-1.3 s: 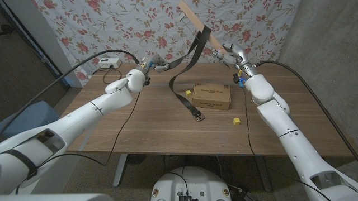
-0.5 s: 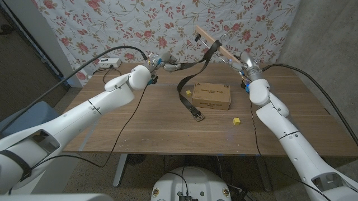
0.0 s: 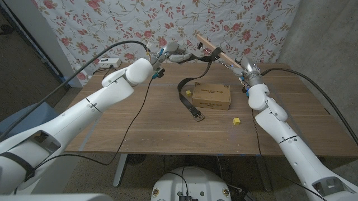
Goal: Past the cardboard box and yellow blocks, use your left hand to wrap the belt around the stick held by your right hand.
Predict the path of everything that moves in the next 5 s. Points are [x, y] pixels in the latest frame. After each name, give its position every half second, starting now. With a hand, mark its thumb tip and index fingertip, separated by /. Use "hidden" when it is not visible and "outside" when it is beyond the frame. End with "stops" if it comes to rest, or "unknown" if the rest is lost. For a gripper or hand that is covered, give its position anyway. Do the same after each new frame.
dark leather belt: [196, 76] [195, 73] [194, 69] [194, 66] [193, 68] [190, 67] [189, 67] [190, 65] [191, 65] [192, 64] [197, 62]
wooden hanger stick: [219, 54] [216, 57] [213, 61] [209, 64] [191, 78] [181, 83] [183, 71] [188, 62] [190, 56] [193, 53] [200, 46]
left robot hand: [189, 56]/[186, 52] outside outside outside outside outside [190, 1]/[187, 0] [182, 5]/[178, 3] [171, 20]/[167, 17] [168, 35]/[165, 34] [177, 47]/[174, 45]
right robot hand: [231, 68]/[236, 60] [227, 73]/[232, 66] [222, 79]/[227, 72] [218, 84]/[223, 78] [210, 86]/[211, 79] [202, 83]/[202, 76] [203, 76]/[205, 67] [208, 69]/[212, 61] [211, 66]/[214, 56] [212, 63]/[217, 53] [217, 57]/[222, 49]

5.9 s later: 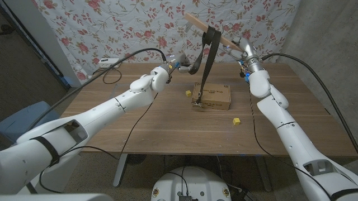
dark leather belt: [206, 58] [212, 58] [217, 58] [217, 57] [213, 56] [207, 55] [200, 55] [197, 55] [194, 56] [193, 58] [191, 61]
wooden hanger stick: [214, 35] [218, 36] [222, 39] [222, 43] [218, 46] [211, 45] [204, 45] [200, 45] [197, 46] [194, 47] [192, 48]
left robot hand: [191, 68]/[190, 64] [202, 63]/[201, 58] [212, 52]/[210, 47] [217, 32]/[214, 27] [214, 17]/[211, 13] [203, 11]/[200, 8] [193, 5]/[189, 2] [187, 10]/[182, 7] [182, 18]/[176, 14] [178, 8]/[166, 9] [172, 0]/[155, 4]
right robot hand: [225, 48]/[233, 41] [228, 51]/[237, 44] [231, 53]/[239, 46] [230, 55]/[238, 48] [225, 58]/[233, 50] [221, 59]/[230, 51] [218, 61]/[228, 53] [215, 60]/[223, 52] [211, 60]/[217, 50] [211, 59]/[215, 50] [211, 58]/[214, 51]

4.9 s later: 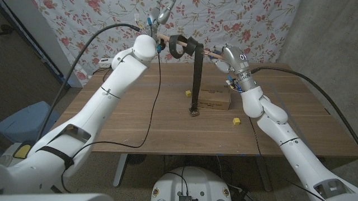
dark leather belt: [191, 60] [190, 64] [190, 68] [191, 75] [193, 83] [194, 87] [196, 89] [199, 90] [199, 91] [201, 96] [202, 98]
wooden hanger stick: [192, 47] [190, 50] [192, 55] [194, 65] [196, 74] [200, 79] [202, 83] [204, 85] [205, 87] [208, 89] [210, 90]
left robot hand: [175, 1]/[157, 6] [163, 0]/[147, 0] [164, 0]/[153, 0] [168, 2]/[162, 0] [176, 3]/[170, 0] [181, 3]/[176, 0] [184, 3]/[178, 0] [184, 3]/[179, 0] [183, 4]/[178, 0] [180, 6]/[176, 0] [174, 10]/[170, 0]
right robot hand: [211, 58]/[214, 51] [210, 60]/[212, 53] [209, 63]/[212, 56] [211, 72]/[212, 66] [212, 79]/[213, 73] [215, 85]/[215, 78] [216, 89]/[217, 81] [215, 90]/[218, 80] [213, 83]/[219, 78] [214, 73]/[218, 69] [215, 64]/[222, 57]

